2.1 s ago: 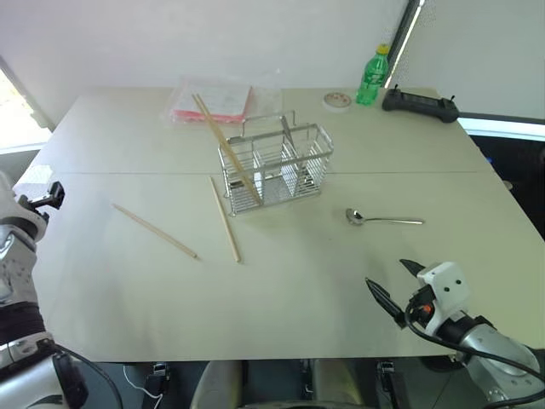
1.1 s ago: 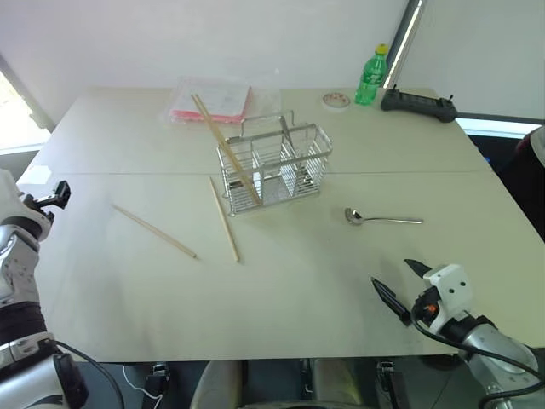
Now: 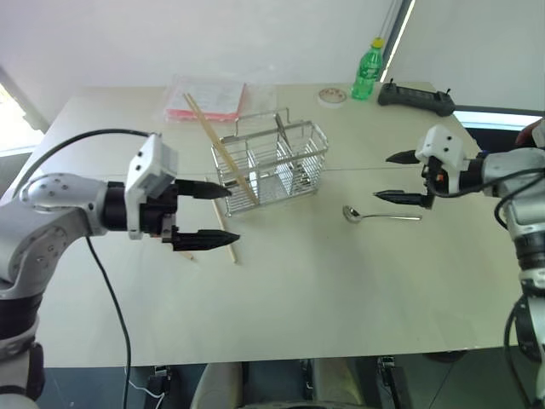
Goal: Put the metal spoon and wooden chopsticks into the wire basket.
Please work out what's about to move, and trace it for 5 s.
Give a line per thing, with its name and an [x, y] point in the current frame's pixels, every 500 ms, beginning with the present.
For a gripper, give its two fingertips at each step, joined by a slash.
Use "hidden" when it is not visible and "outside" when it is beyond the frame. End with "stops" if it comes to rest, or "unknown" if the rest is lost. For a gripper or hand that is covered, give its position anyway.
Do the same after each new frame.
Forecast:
metal spoon: [381, 217] [381, 217] [379, 216] [366, 184] [346, 133] [327, 83] [288, 84] [295, 92] [299, 142] [304, 146] [304, 146]
left gripper: [232, 193]/[241, 237] [250, 202]/[252, 250] [253, 199]/[256, 248] [250, 180]/[256, 229] [244, 156]/[255, 201] [238, 131]/[253, 173] [232, 120]/[250, 161] [221, 117]/[242, 158] [221, 107]/[243, 147] [203, 111]/[228, 146] [128, 143]/[166, 152]
right gripper: [385, 160]/[372, 193] [375, 187]/[369, 217] [370, 204]/[366, 221] [359, 182]/[356, 190] [342, 134]/[339, 141] [325, 85]/[323, 92] [288, 84]/[284, 88] [297, 90]/[292, 94] [322, 105]/[291, 116] [377, 70]/[348, 95] [349, 176]/[344, 225]

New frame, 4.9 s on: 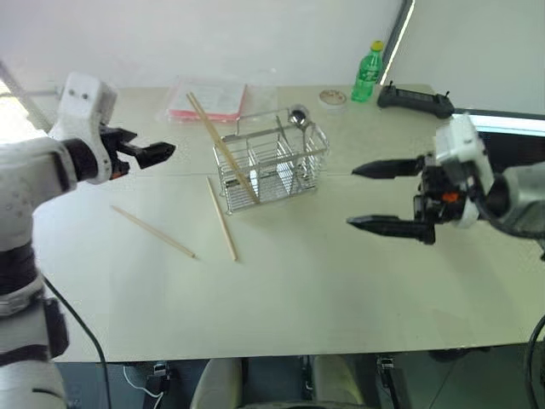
wooden chopstick: [154, 232] [154, 232] [154, 232] [155, 231] [148, 182] [125, 65] [226, 44] [242, 82] [249, 115] [255, 147] [255, 147]
left gripper: [138, 135]/[176, 147] [89, 176]/[124, 170] [106, 195]/[137, 184] [120, 204]/[137, 196] [116, 148]/[121, 146] [87, 9]/[92, 7] [213, 0]/[218, 0] [199, 0]/[208, 0] [159, 0]/[174, 0] [119, 0]/[140, 0] [135, 67]/[154, 69]
right gripper: [351, 172]/[346, 221] [344, 193]/[338, 240] [337, 192]/[328, 240] [338, 195]/[327, 241] [342, 198]/[331, 244] [341, 197]/[330, 242] [341, 204]/[326, 247] [348, 195]/[331, 237] [356, 189]/[337, 229] [364, 182]/[342, 222] [358, 184]/[336, 222]

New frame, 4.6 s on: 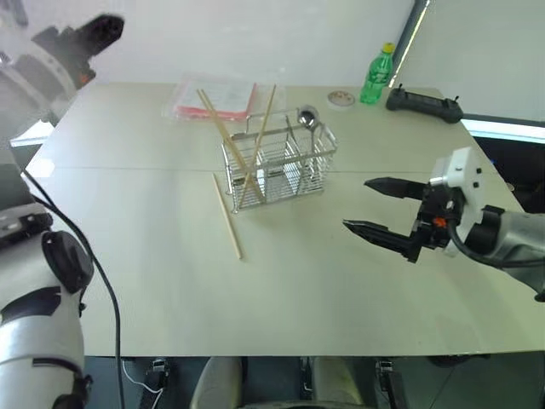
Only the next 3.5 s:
wooden chopstick: [225, 219] [225, 219] [225, 219] [224, 219] [211, 211] [162, 153] [213, 116] [254, 92]
left gripper: [106, 16]/[124, 22] [142, 79]/[162, 81] [178, 143]/[199, 139] [207, 182]/[221, 178] [201, 174]/[206, 174] [146, 113]/[151, 112] [209, 55]/[215, 55] [260, 14]/[267, 17]
right gripper: [363, 183]/[341, 222] [357, 184]/[335, 222] [351, 185]/[328, 222] [349, 184]/[325, 220] [350, 180]/[325, 216] [347, 181]/[324, 216] [354, 183]/[331, 217] [364, 180]/[339, 212]

